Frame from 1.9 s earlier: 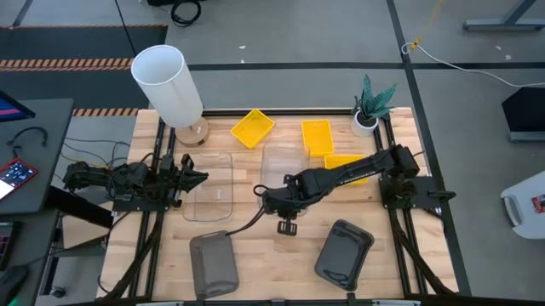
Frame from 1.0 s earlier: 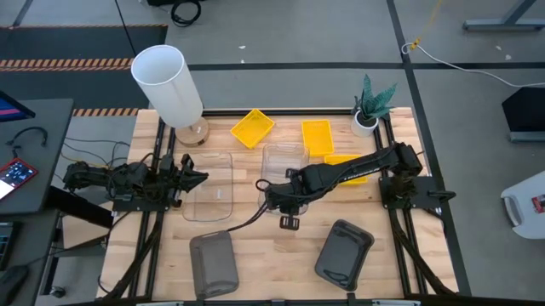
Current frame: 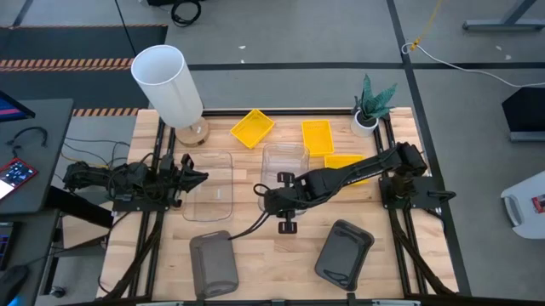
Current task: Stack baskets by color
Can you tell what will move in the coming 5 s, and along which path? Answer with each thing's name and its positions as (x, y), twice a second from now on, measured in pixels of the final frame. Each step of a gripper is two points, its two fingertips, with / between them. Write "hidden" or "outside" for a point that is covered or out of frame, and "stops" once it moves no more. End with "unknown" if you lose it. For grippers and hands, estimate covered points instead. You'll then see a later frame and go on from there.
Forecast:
robot's left gripper: (207, 175)/(206, 177) (207, 175)/(206, 177) (204, 187)/(204, 188) (193, 188)/(192, 189) (210, 192)/(209, 193) (211, 201)/(211, 202) (212, 207)/(212, 209) (215, 208)/(214, 209) (214, 218)/(214, 220) (212, 214)/(211, 224) (212, 214)/(212, 227)
robot's right gripper: (275, 211)/(274, 205) (272, 218)/(272, 212) (281, 230)/(279, 224) (285, 232)/(283, 225) (285, 231)/(284, 224) (296, 218)/(295, 211) (314, 203)/(313, 196) (326, 196)/(325, 190) (336, 186)/(335, 180) (343, 185)/(341, 179) (345, 186)/(344, 180)

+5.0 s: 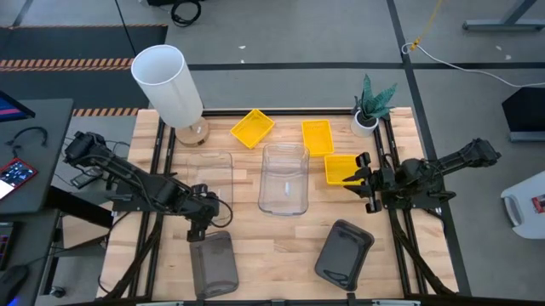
clear plastic container: (208, 187) (208, 187) (208, 187) (209, 186) (219, 178) (261, 156) (280, 159) (289, 157) (281, 173) stops
robot's left gripper: (212, 214)/(212, 227) (211, 216)/(210, 227) (210, 218)/(210, 225) (209, 221)/(209, 221) (223, 220)/(223, 220) (260, 202)/(260, 202) (287, 203)/(287, 203) (289, 199)/(289, 199) (279, 208)/(279, 208) (275, 210)/(275, 212) (275, 200)/(274, 210)
robot's right gripper: (345, 186)/(344, 180) (358, 176)/(358, 174) (354, 164)/(354, 163) stops

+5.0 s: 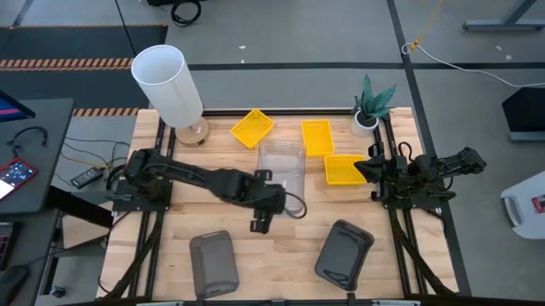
translucent gray container: (214, 264) (214, 264) (214, 264) (214, 264) (214, 264) (215, 262) (220, 252) (233, 246) (263, 246) (299, 249) (336, 252)
robot's left gripper: (275, 200)/(274, 210) (244, 236)/(242, 247) (221, 285)/(221, 295) (216, 304)/outside (217, 290)/outside (220, 285)/(221, 297) (219, 281)/(219, 282) (230, 280)/(230, 280) (253, 280)/(253, 280) (284, 280)/(284, 280) (315, 280)/(315, 280)

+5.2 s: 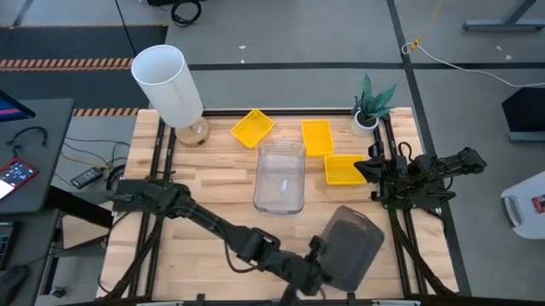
translucent gray container: (348, 249) (346, 253) (332, 244) (324, 239) (324, 240) (324, 240) (318, 237) (311, 234) stops
dark gray container: (344, 255) (344, 255) (332, 245) (325, 241) (324, 241) (324, 241) (319, 239) (312, 235) stops
robot's left gripper: (331, 279)/(331, 279) (332, 282)/(332, 282) (319, 270)/(319, 270) (310, 266)/(309, 266) (313, 260)/(308, 273) (312, 263)/(309, 271) (304, 264)/(304, 264) (293, 256)/(293, 256) (296, 247)/(291, 258) (293, 249)/(289, 257) (290, 244)/(287, 251)

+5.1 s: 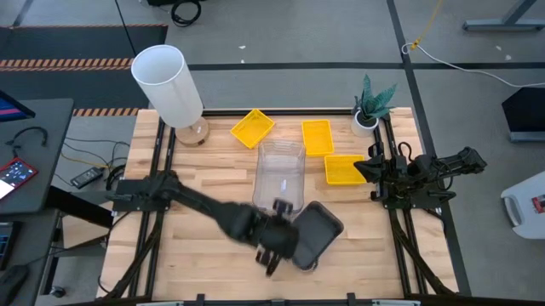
clear plastic container: (279, 178) (279, 178) (279, 177) (279, 175) (270, 180) (252, 203) (241, 215) (233, 222) stops
clear plastic container: (279, 177) (279, 177) (279, 176) (279, 175) (270, 179) (252, 203) (241, 215) (233, 221) stops
robot's left gripper: (290, 230)/(288, 238) (282, 200)/(281, 215) (277, 200)/(277, 210) (275, 202)/(275, 208) (267, 210)/(267, 210) (246, 239)/(246, 239) (236, 256)/(236, 257) (231, 261)/(231, 267) (244, 242)/(242, 255) (249, 219)/(248, 227) (249, 213)/(249, 220)

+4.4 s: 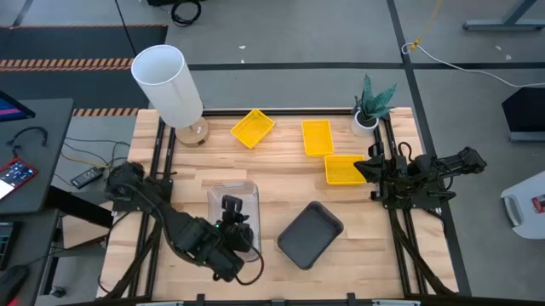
robot's left gripper: (248, 219)/(247, 227) (249, 216)/(249, 224) (253, 194)/(253, 201) (239, 179)/(239, 186) (223, 184)/(222, 192) (212, 179)/(211, 186) (210, 177)/(209, 184) (205, 177)/(205, 184) (205, 179)/(204, 187) (203, 171)/(203, 179) (209, 182)/(208, 189)
robot's right gripper: (355, 164)/(355, 163) (355, 164)/(355, 163) (355, 164)/(355, 163) (355, 164)/(355, 163) (355, 164)/(355, 163) (355, 164)/(355, 163) (355, 164)/(355, 163) (370, 155)/(370, 154) (354, 147)/(354, 146) (331, 140)/(331, 139) (323, 152)/(323, 152)

